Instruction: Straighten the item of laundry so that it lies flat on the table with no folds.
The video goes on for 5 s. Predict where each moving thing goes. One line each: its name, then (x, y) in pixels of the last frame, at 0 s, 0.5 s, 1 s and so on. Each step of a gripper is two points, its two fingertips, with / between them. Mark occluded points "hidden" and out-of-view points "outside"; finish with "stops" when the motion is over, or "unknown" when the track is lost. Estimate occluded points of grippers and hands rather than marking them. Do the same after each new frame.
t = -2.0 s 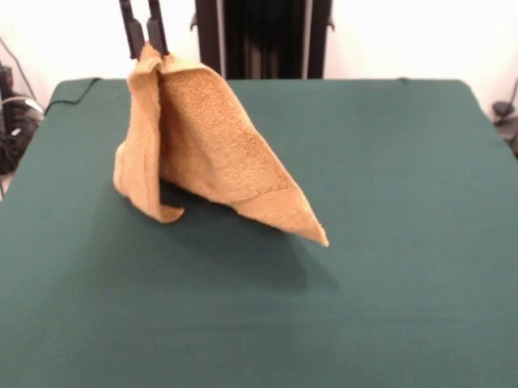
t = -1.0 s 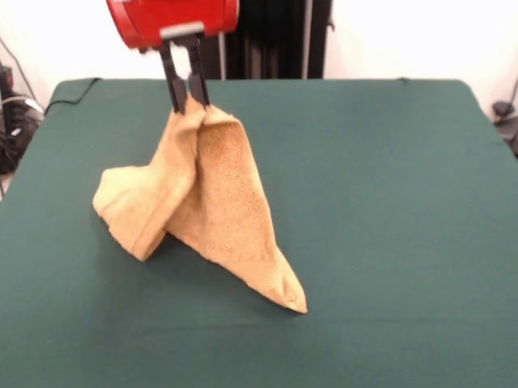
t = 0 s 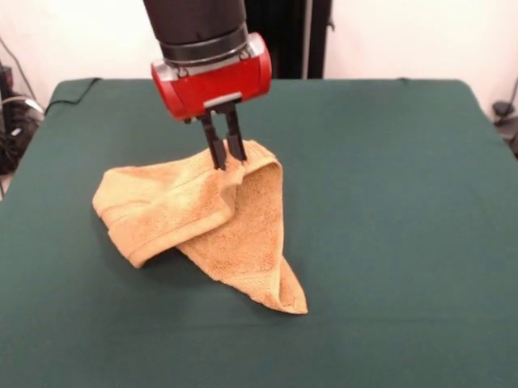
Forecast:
orange towel: (204, 220) (205, 221) (202, 224) (198, 226) (193, 232) (185, 242) (177, 248) (171, 251) (162, 268) stops
robot gripper: (221, 168)/(241, 160) (246, 186)/(265, 176) (241, 210)/(262, 199) (221, 238)/(242, 227) (191, 269)/(214, 259) (155, 309)/(179, 299) (121, 325)/(146, 315) (86, 333)/(131, 315) (73, 338)/(134, 312) (61, 328)/(124, 302) (63, 244)/(129, 219)

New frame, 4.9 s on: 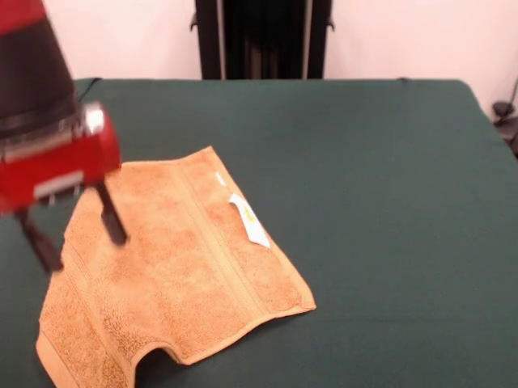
robot gripper: (54, 271)/(120, 244) (100, 137)/(165, 117) (159, 127)/(217, 113) (179, 131)/(233, 122) (166, 126)/(220, 122) (163, 124)/(216, 122) (180, 132)/(232, 128) (210, 144)/(258, 139) (229, 156)/(276, 150) (231, 157)/(280, 152) (235, 181)/(284, 176)

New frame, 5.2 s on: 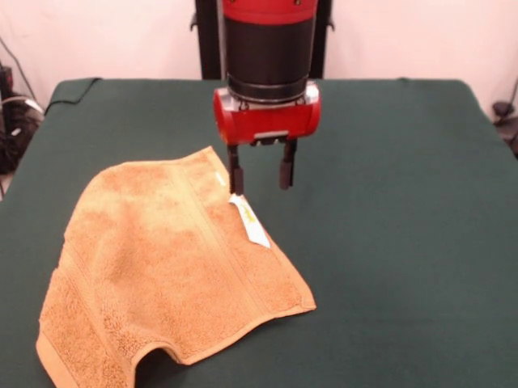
robot gripper: (237, 195)/(286, 189) (220, 201)/(270, 195) (187, 200)/(240, 195) (169, 223)/(225, 219) (186, 242)/(239, 237) (215, 248)/(267, 242) (232, 253)/(285, 246) (224, 264)/(278, 257) (213, 283)/(267, 277) (206, 296)/(260, 291) (206, 301)/(259, 296)

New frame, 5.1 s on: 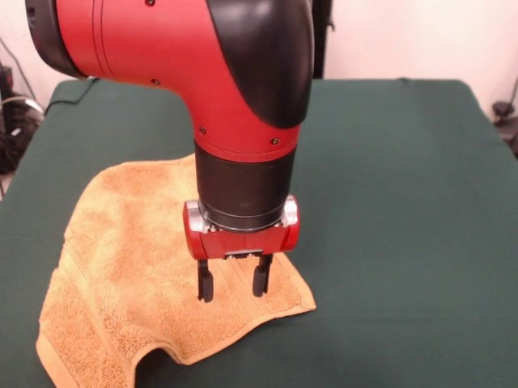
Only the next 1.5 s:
robot gripper: (206, 302)/(259, 297) (232, 302)/(283, 296) (250, 294)/(299, 288) (252, 286)/(299, 280)

